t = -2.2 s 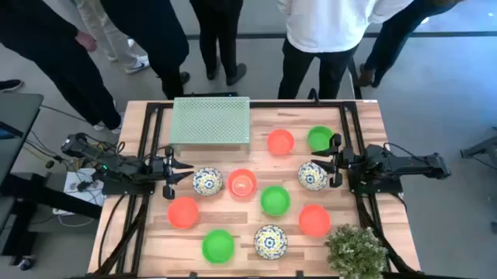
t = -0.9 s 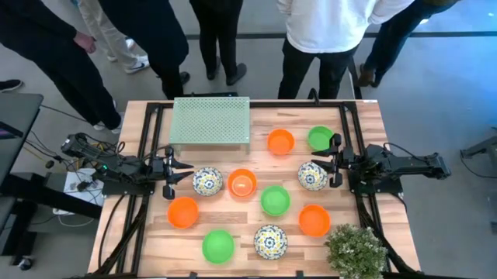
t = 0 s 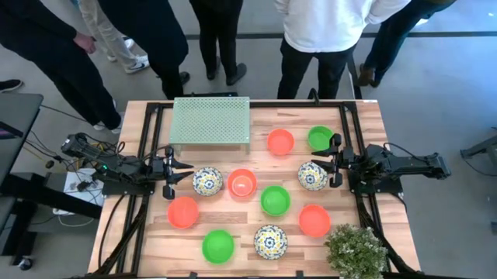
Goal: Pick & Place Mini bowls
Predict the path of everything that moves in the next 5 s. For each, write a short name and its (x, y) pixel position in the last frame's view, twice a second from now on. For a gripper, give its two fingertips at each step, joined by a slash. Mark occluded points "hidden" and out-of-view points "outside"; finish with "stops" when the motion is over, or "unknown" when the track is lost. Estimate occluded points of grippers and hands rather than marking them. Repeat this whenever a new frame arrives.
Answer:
blue and yellow patterned bowl: (208, 181) (208, 181) (208, 181) (208, 181) (208, 181) (208, 181) (208, 181) (208, 181) (208, 181) (209, 176) (212, 156)
robot's left gripper: (194, 168)/(194, 172) (194, 168)/(194, 172) (194, 168)/(194, 172) (194, 168)/(194, 172) (192, 166)/(192, 170) (190, 157)/(190, 165) (202, 183)/(201, 192) (205, 191)/(205, 199) (205, 193)/(204, 196) (210, 193)/(210, 194) (211, 164)/(211, 164)
robot's right gripper: (311, 160)/(311, 154) (311, 160)/(311, 154) (311, 160)/(311, 154) (311, 160)/(311, 154) (316, 154)/(316, 148) (317, 152)/(316, 143) (277, 161)/(277, 151) (260, 161)/(261, 152) stops

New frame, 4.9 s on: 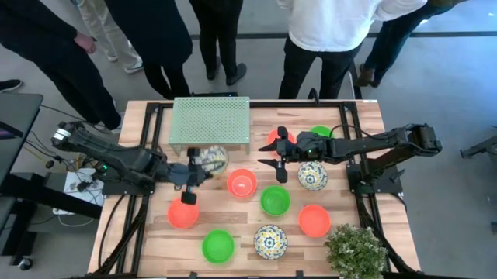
blue and yellow patterned bowl: (213, 160) (210, 142) (207, 124) (206, 114) stops
robot's left gripper: (212, 174)/(212, 174) (206, 134)/(206, 135) (207, 131)/(207, 131) (207, 128)/(207, 129) (208, 127)/(208, 129) (208, 122)/(208, 130) (206, 152)/(205, 161) (209, 175)/(207, 183) stops
robot's right gripper: (257, 160)/(258, 151) (257, 160)/(258, 151) (257, 157)/(258, 147) (257, 157)/(258, 147) (257, 157)/(258, 147) (257, 157)/(258, 148) (258, 174)/(256, 165) (247, 198)/(245, 190) (261, 207)/(262, 198) stops

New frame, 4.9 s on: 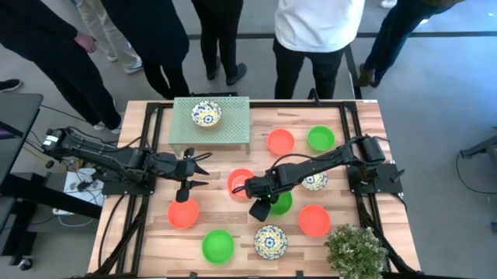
green plastic bowl: (277, 200) (278, 195) (279, 184) (257, 139) (241, 112) (242, 115) (241, 117) (239, 116) stops
robot's right gripper: (260, 208)/(264, 201) (263, 206)/(266, 201) (273, 197)/(273, 197) (260, 155)/(260, 155) (246, 129)/(246, 129) (247, 129)/(247, 129) (246, 131)/(246, 131) (244, 131)/(244, 131) (246, 127)/(246, 127) (243, 127)/(242, 124) (237, 126)/(233, 119)

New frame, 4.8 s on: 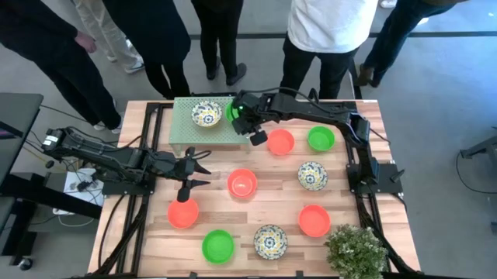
orange plastic bowl: (183, 212) (183, 212) (183, 212) (184, 211) (186, 209) (188, 206) (186, 189) (179, 157) (175, 137) (176, 127) (176, 117)
robot's left gripper: (211, 174)/(210, 182) (209, 181)/(208, 189) (185, 190)/(186, 197) (181, 193)/(181, 200) (179, 194)/(180, 201) (180, 197)/(180, 197) (182, 177)/(182, 177) (169, 142)/(169, 142) (157, 118)/(157, 118) (163, 113)/(163, 113) (164, 113)/(164, 113)
robot's right gripper: (241, 127)/(239, 121) (240, 129)/(237, 122) (261, 141)/(260, 138) (252, 158)/(252, 158) (266, 172)/(266, 172) (261, 157)/(261, 157) (263, 157)/(263, 157) (260, 156)/(260, 156) stops

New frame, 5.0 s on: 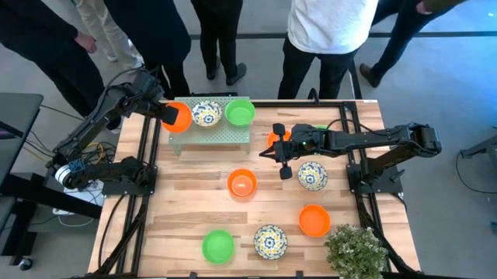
orange plastic bowl: (241, 183) (241, 183) (241, 183) (241, 183) (241, 183) (241, 183) (241, 183) (241, 183) (241, 182) (240, 182) (232, 187)
robot's left gripper: (164, 113)/(164, 113) (163, 118)/(164, 118) (165, 117)/(167, 118) (163, 110)/(166, 112) (180, 115)/(180, 115) (207, 165)/(207, 165) (213, 195)/(213, 196) (209, 195)/(208, 199) (211, 196)/(211, 200) (212, 196)/(211, 200) (218, 195)/(216, 200)
robot's right gripper: (259, 155)/(259, 155) (260, 156)/(260, 156) (259, 161)/(259, 161) (259, 161)/(259, 161) (255, 157)/(255, 156) (254, 158)/(254, 158) (245, 175)/(244, 169) (241, 203)/(239, 195) (244, 200)/(243, 194) (247, 196)/(247, 194) (236, 199)/(236, 198)

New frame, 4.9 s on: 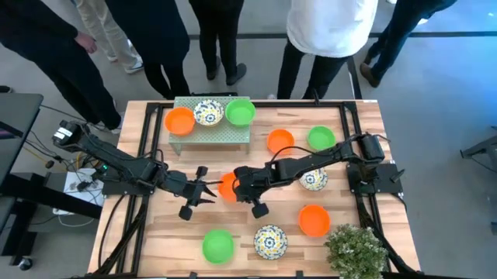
orange plastic bowl: (232, 187) (231, 187) (230, 187) (227, 188) (221, 195) (196, 178) (178, 139) (176, 123) (176, 114) (178, 116) (179, 118)
robot's left gripper: (217, 197)/(215, 202) (219, 192)/(218, 197) (222, 191)/(220, 195) (221, 196)/(220, 196) (214, 207)/(214, 207) (193, 192)/(193, 192) (179, 153)/(179, 153) (173, 128)/(174, 128) (179, 127)/(179, 127) (181, 127)/(181, 128) (182, 126)/(183, 130)
robot's right gripper: (237, 200)/(237, 200) (236, 199)/(236, 199) (234, 200)/(234, 200) (232, 198)/(231, 197) (231, 198)/(228, 192) (231, 197)/(228, 189) (231, 197)/(228, 189) (231, 196)/(228, 188) (230, 191)/(228, 183) stops

